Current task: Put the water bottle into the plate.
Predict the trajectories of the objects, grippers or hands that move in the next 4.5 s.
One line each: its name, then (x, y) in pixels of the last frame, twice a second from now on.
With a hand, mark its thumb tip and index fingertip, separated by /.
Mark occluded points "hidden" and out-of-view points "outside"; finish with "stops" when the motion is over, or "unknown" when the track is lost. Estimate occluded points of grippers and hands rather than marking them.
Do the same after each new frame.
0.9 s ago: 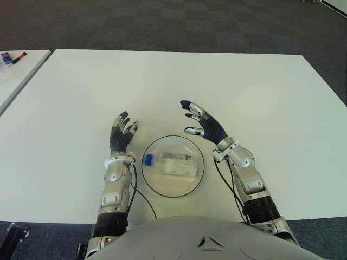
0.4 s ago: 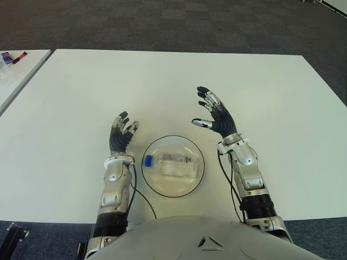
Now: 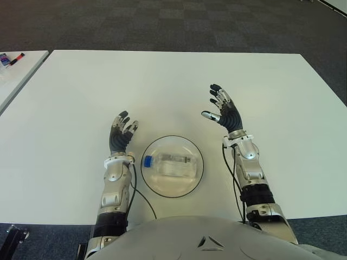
clear water bottle with blue cap: (171, 165) (172, 164) (172, 163) (172, 161) (172, 159) stops
left robot hand: (137, 122)/(126, 112) (135, 122)/(125, 113) (130, 119)/(117, 109) (129, 118)/(116, 107) (128, 118)/(115, 106) (129, 119)/(115, 106) (130, 119)/(115, 107) (129, 120)/(115, 108) (127, 121)/(115, 109) (125, 122)/(114, 109)
right robot hand: (202, 113)/(212, 85) (209, 108)/(220, 85) (220, 104)/(223, 97) (224, 106)/(225, 103) (223, 108)/(225, 107) (214, 110)/(221, 107) (208, 113)/(215, 110) (205, 116)/(209, 111) (204, 118)/(207, 113) (202, 119)/(205, 114)

